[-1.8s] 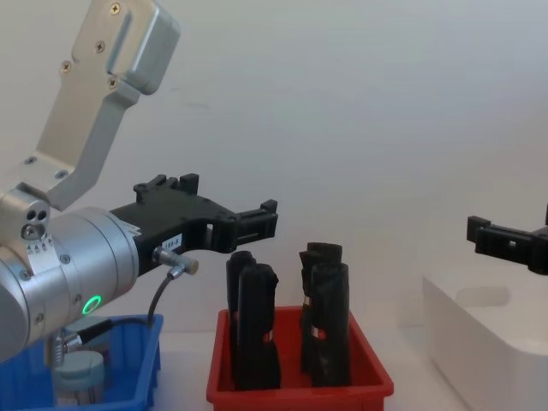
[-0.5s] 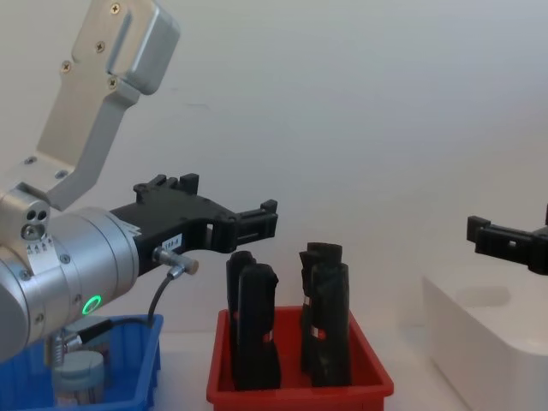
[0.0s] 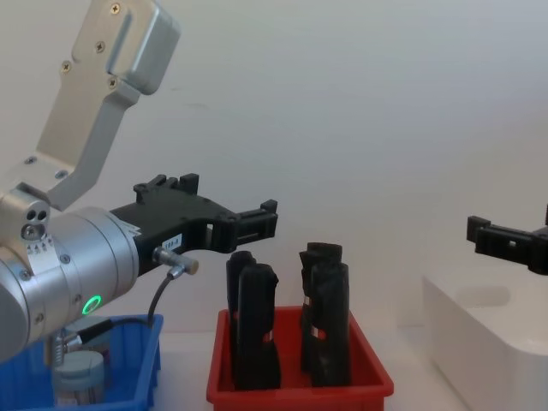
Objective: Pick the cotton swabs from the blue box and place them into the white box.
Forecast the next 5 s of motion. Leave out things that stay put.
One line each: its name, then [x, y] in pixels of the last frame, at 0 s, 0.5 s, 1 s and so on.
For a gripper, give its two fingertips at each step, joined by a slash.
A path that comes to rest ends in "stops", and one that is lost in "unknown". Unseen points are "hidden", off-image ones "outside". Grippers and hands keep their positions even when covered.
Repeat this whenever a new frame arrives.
clear swab jar with light blue lid: [79, 388] [79, 388] [79, 388] [79, 388] [79, 388] [79, 388] [79, 388] [79, 386] [78, 379] [77, 372] [82, 353]
left gripper: [271, 218]/[191, 189] [269, 218]/[189, 189] [235, 234]/[159, 211] [195, 256]/[123, 239] [149, 287]/[76, 278] [135, 308]/[64, 301] [129, 325]/[60, 319] [124, 339]/[57, 334] [117, 337]/[60, 333] [111, 336]/[63, 333] [112, 321]/[72, 319]

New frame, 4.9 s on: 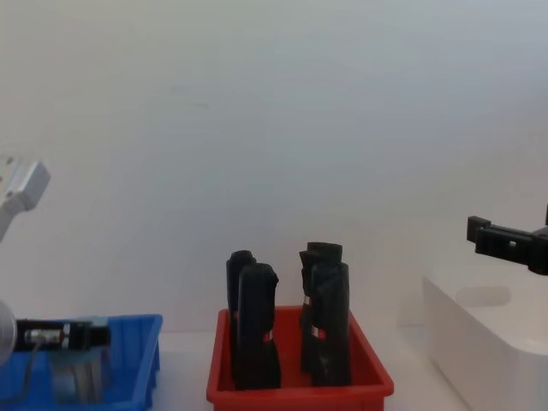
clear swab jar with light blue lid: [76, 366] [106, 300] [138, 239] [188, 209] [229, 192] [246, 185] [252, 184] [257, 182] stops
left gripper: [106, 335]/[66, 332] [136, 268]/[95, 265] [169, 206]/[128, 203] [218, 173]/[177, 172] [259, 154]/[219, 155] [276, 147]/[236, 148] [282, 145]/[241, 146] [287, 142]/[247, 144] stops
right gripper: [473, 229]/[546, 218] [473, 229]/[546, 218] [473, 229]/[546, 218] [473, 229]/[546, 218] [473, 229]/[546, 218] [433, 225]/[507, 210] [366, 217]/[438, 198] [299, 209]/[369, 186] [271, 207]/[339, 187] [252, 207]/[319, 190] [239, 207]/[304, 191]

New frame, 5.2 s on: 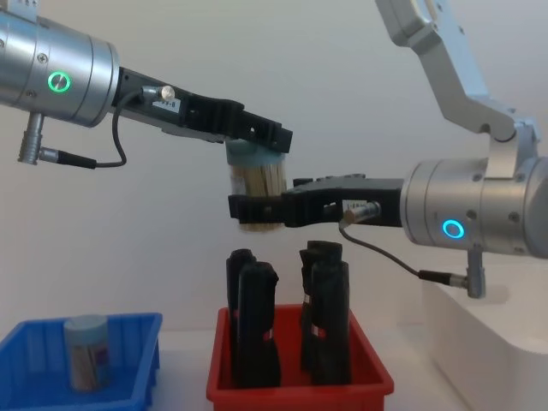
clear swab jar with light blue lid: [257, 182] [257, 182] [258, 181] [258, 180] [261, 177] [264, 174] [267, 170] [292, 174] [335, 174] [407, 169] [506, 180]
left gripper: [287, 141]/[247, 144] [287, 141]/[247, 144] [287, 141]/[247, 144] [287, 141]/[247, 143] [289, 140]/[243, 141] [291, 140]/[238, 139] [294, 140]/[233, 137] stops
right gripper: [234, 207]/[299, 191] [230, 206]/[295, 189] [233, 203]/[287, 188] [236, 199]/[278, 188] [239, 196]/[278, 185] [242, 192]/[281, 181] [244, 188]/[284, 178] [269, 191]/[310, 182] [313, 189]/[356, 182] [383, 185]/[430, 178] [480, 196]/[528, 190]

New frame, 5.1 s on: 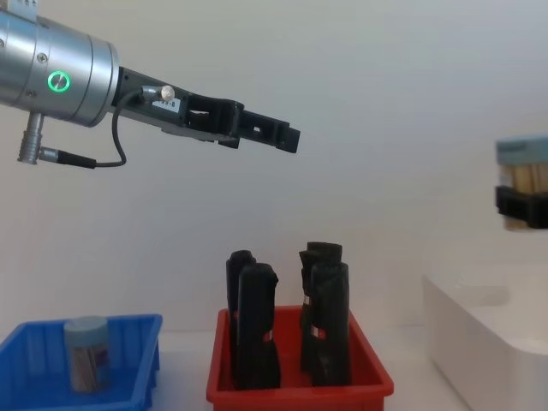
clear swab jar with light blue lid: [527, 183] [534, 211] [540, 240] [546, 268] hidden hidden hidden hidden hidden hidden hidden
left gripper: [295, 140]/[232, 137] [295, 140]/[232, 137] [295, 140]/[232, 137] [295, 140]/[232, 137] [295, 140]/[232, 137] [295, 140]/[232, 137] [295, 140]/[232, 137] [292, 159]/[228, 148] [284, 189]/[217, 172] [278, 208]/[205, 183] [272, 216]/[194, 188]
right gripper: [501, 199]/[546, 193] [508, 221]/[546, 215] [515, 243]/[546, 237] [522, 265]/[546, 259] [519, 270]/[546, 263] [515, 274]/[546, 267] [517, 273]/[546, 266] [511, 265]/[546, 258] [493, 250]/[546, 240] [476, 233]/[546, 221] [473, 230]/[546, 218]

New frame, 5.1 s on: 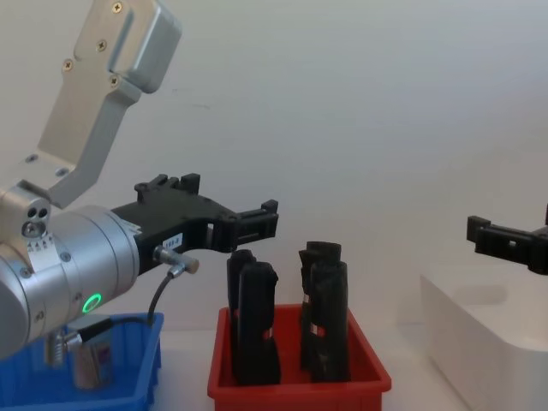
right gripper: [473, 229]/[546, 218] [473, 229]/[546, 218] [473, 229]/[546, 218] [472, 237]/[546, 224] [463, 253]/[536, 237] [431, 268]/[495, 249] [384, 276]/[440, 254] [340, 292]/[393, 270] [313, 300]/[364, 279] [305, 300]/[351, 280] [309, 293]/[344, 277]

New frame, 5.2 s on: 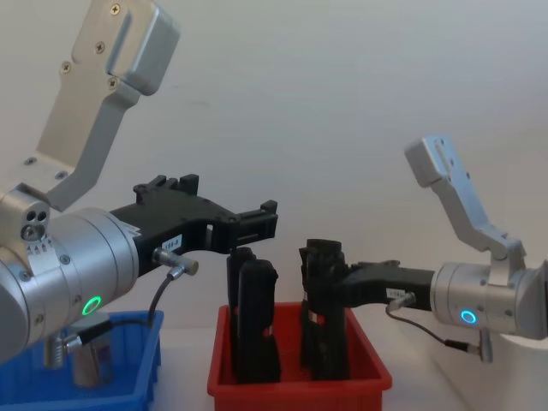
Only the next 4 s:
black bag roll with red label: [328, 314] [334, 278] [345, 240] [388, 226] [452, 228] [516, 230] hidden hidden hidden
right gripper: [312, 289]/[341, 275] [321, 250]/[351, 236] [334, 212]/[365, 198] [378, 198]/[407, 186] [443, 199]/[466, 189] [507, 200]/[524, 192] [539, 212]/[546, 203] [546, 224]/[546, 215] [546, 227]/[546, 219]

